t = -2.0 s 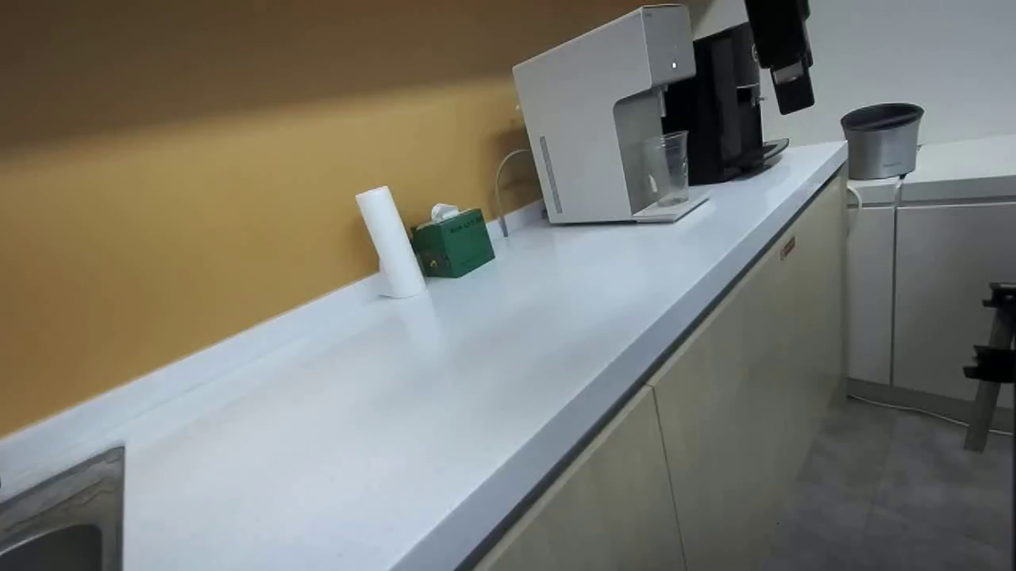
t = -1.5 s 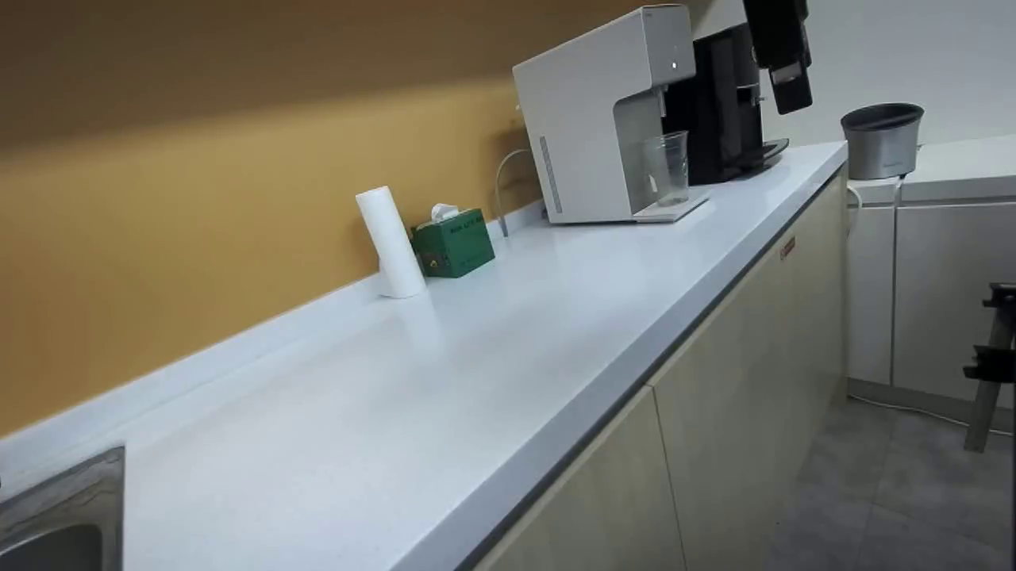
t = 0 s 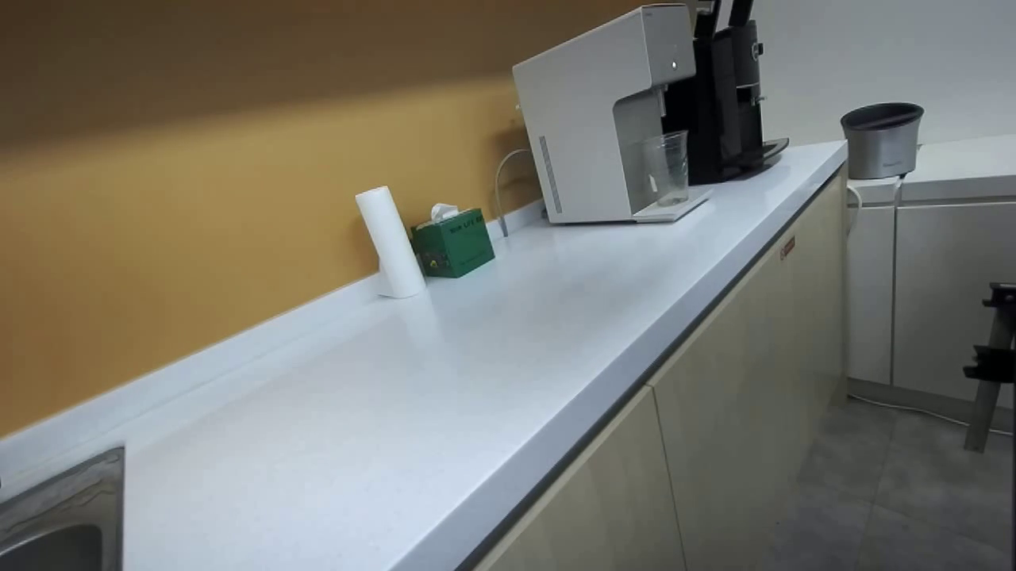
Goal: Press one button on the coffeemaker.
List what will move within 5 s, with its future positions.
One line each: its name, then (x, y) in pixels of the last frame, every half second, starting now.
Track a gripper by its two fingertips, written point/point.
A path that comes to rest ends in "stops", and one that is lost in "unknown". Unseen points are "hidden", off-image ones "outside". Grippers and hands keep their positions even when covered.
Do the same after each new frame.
gripper: (734, 28)/(703, 40) (729, 28)/(695, 42) (721, 22)/(685, 35) (735, 26)/(702, 38) (710, 45)/(699, 48) (696, 46)/(695, 46) (692, 50)/(692, 50) (683, 52)/(683, 52) (687, 50)/(687, 50) (691, 55)/(690, 55) (680, 67)/(679, 67)

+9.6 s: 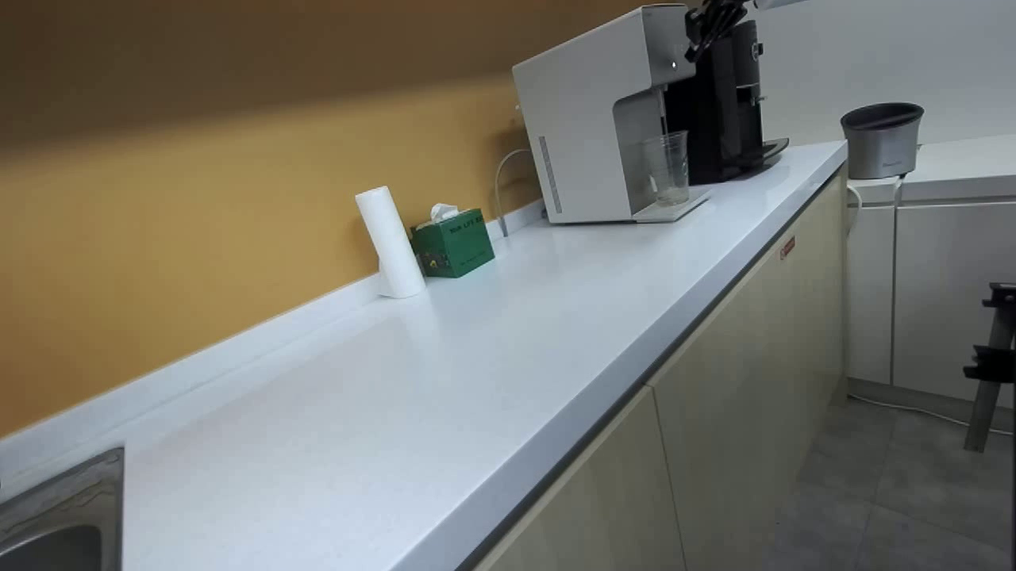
gripper: (689, 61)/(688, 61) (722, 50)/(722, 51) (742, 28)/(726, 32) (737, 41)/(713, 45) (704, 55)/(701, 55) (684, 61)/(684, 61) (679, 61)/(678, 61) (676, 62)/(676, 62) (676, 66)/(675, 66) (675, 67)/(675, 67) (685, 64)/(684, 64)

